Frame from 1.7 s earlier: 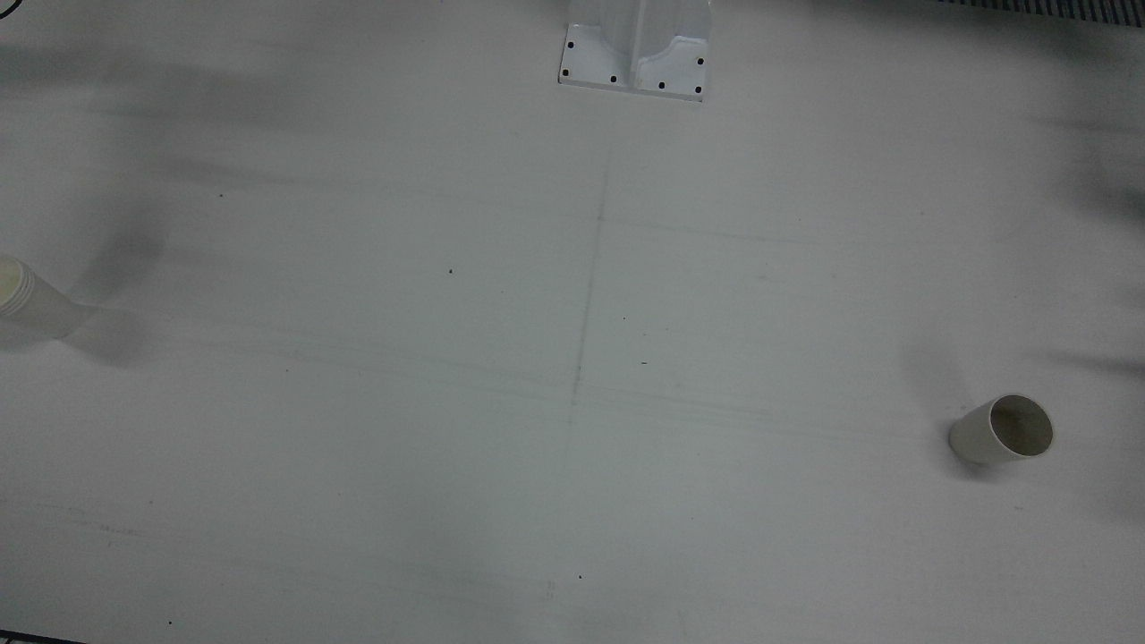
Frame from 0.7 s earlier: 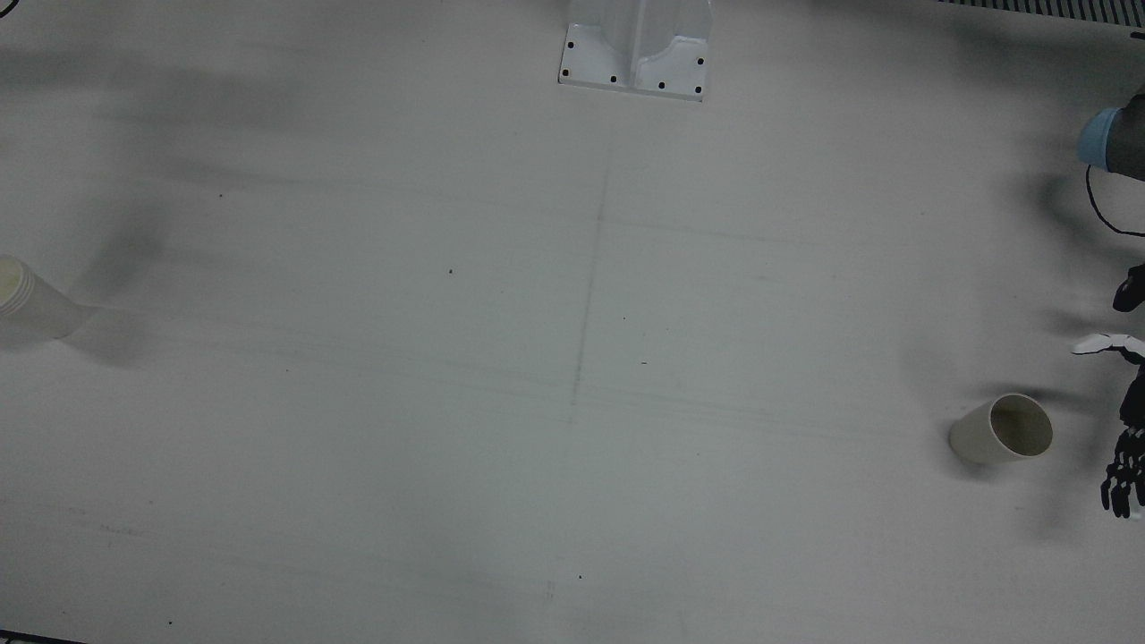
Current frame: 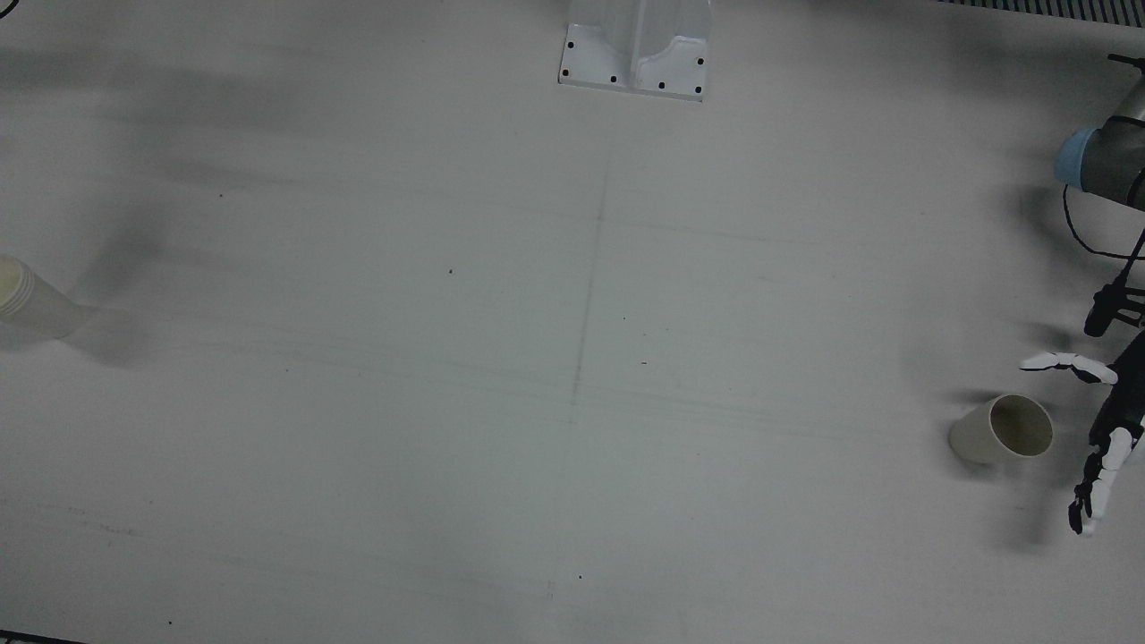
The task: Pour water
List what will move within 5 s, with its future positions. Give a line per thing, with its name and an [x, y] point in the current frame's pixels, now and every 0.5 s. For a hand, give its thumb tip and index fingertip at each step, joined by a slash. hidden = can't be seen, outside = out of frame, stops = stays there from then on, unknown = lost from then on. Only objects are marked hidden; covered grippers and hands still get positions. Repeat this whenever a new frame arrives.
single white paper cup: [1000, 431] [1000, 431] [991, 434] [975, 440] [971, 440] [992, 427] [1014, 414] [1022, 407] [1016, 407] [992, 411] [968, 414]
right robot hand: [1022, 365]/[1086, 529] [996, 373]/[1051, 527] [972, 386]/[1013, 506] [949, 402]/[973, 473] [940, 409]/[954, 447] [959, 394]/[985, 435] [979, 379]/[1016, 422] [985, 371]/[1029, 415] [977, 371]/[1023, 414] [954, 374]/[999, 416] [932, 377]/[974, 419]

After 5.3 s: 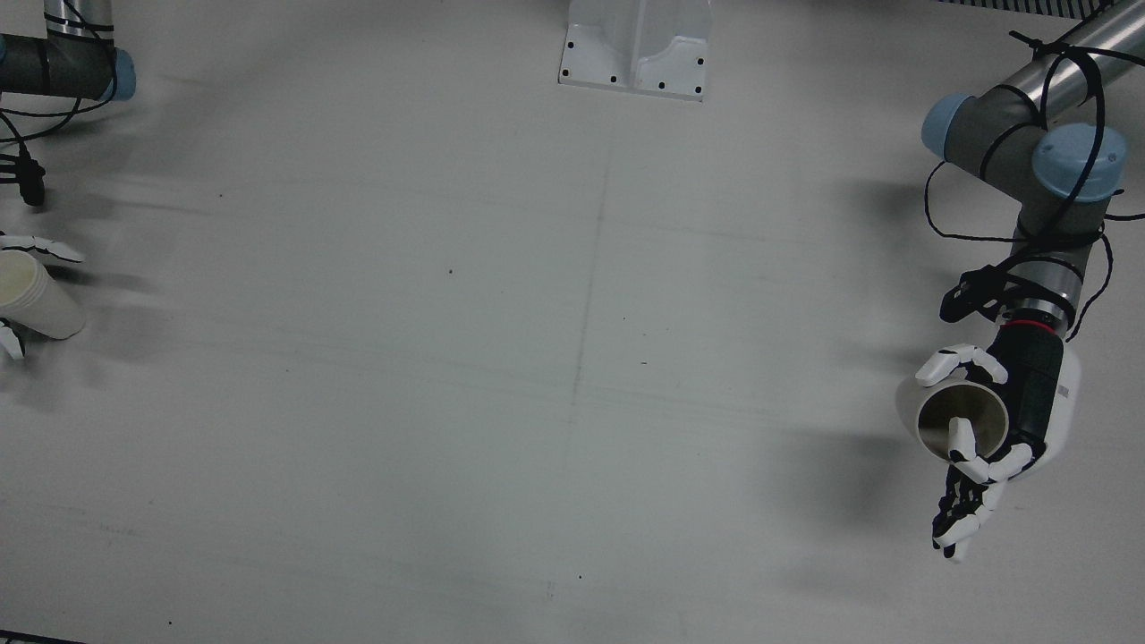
single white paper cup: [954, 417] [940, 410] [926, 404] [886, 385] [755, 324] [662, 279] [629, 260] [640, 264] [734, 314] [871, 387] [988, 453]
stack of white paper cups: [30, 295] hidden hidden hidden hidden hidden [470, 202] [428, 202] hidden hidden hidden
left robot hand: [84, 258]/[21, 354] outside outside outside outside outside [431, 165]/[488, 277] [398, 163]/[440, 270] outside outside outside
right robot hand: [918, 379]/[959, 420] [903, 373]/[944, 414] [888, 366]/[929, 407] [848, 346]/[888, 388] [724, 281]/[758, 325] [634, 234]/[665, 279] [600, 215]/[632, 259] [611, 218]/[643, 262] [704, 271]/[737, 313] [839, 351]/[874, 388] [951, 421]/[992, 455]

